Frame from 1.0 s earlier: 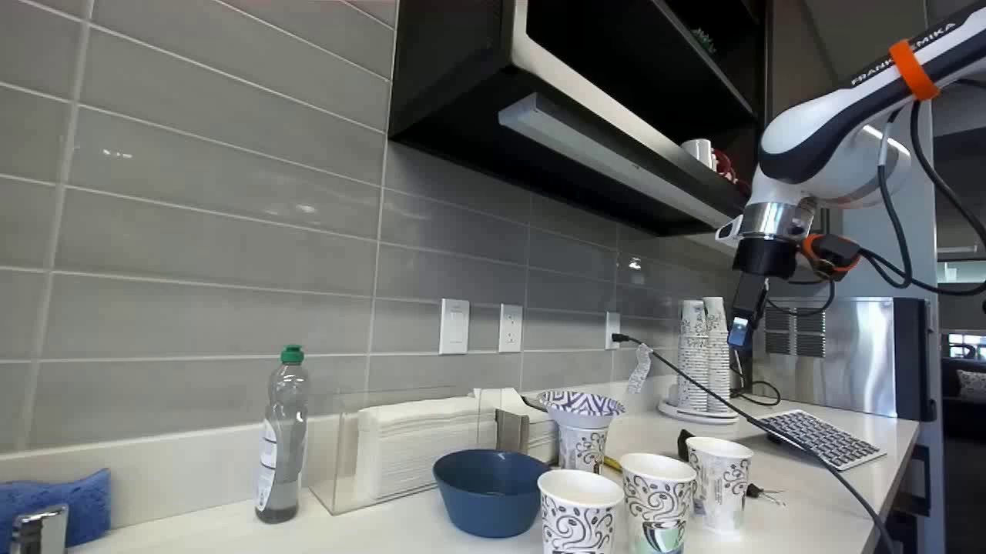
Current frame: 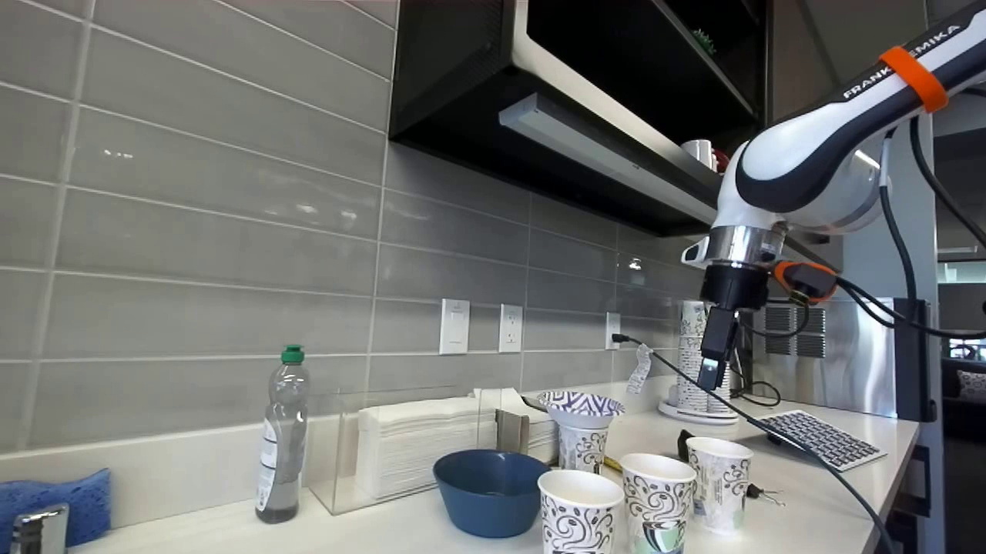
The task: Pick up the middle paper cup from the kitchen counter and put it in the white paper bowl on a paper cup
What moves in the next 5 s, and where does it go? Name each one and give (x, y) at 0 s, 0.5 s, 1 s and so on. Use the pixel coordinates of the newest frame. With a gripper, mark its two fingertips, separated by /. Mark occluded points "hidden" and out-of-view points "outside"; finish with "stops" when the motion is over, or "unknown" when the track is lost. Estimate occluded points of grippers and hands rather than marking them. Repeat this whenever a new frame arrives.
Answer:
patterned paper cup: (658, 509) (658, 509) (658, 509) (658, 509) (658, 509) (659, 506) (663, 496) (669, 476) (661, 450) (632, 385) (616, 361)
gripper: (714, 385)/(707, 389) (710, 427)/(705, 440) (698, 442)/(692, 458) (685, 448)/(675, 464) (679, 460)/(671, 473) (676, 470)/(674, 472) (673, 454)/(672, 454) (682, 422)/(682, 423) (678, 421)/(678, 421) (650, 353)/(650, 353) (635, 332)/(634, 332)

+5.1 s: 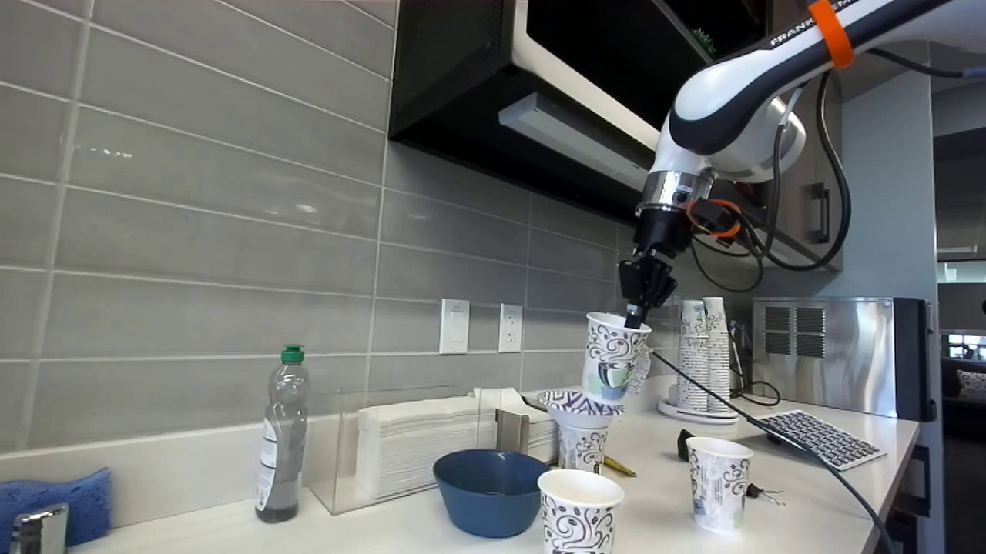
patterned paper cup: (613, 359) (608, 353) (601, 357) (594, 365) (590, 371) (589, 377) (589, 383) stops
gripper: (635, 333)/(634, 332) (635, 327)/(633, 327) (630, 336)/(629, 335) (622, 346)/(620, 345) (619, 352)/(617, 352) (618, 358)/(616, 358) (620, 364)/(614, 362) (628, 360)/(597, 351) (628, 328)/(587, 315) (638, 298)/(608, 283) (669, 296)/(644, 281)

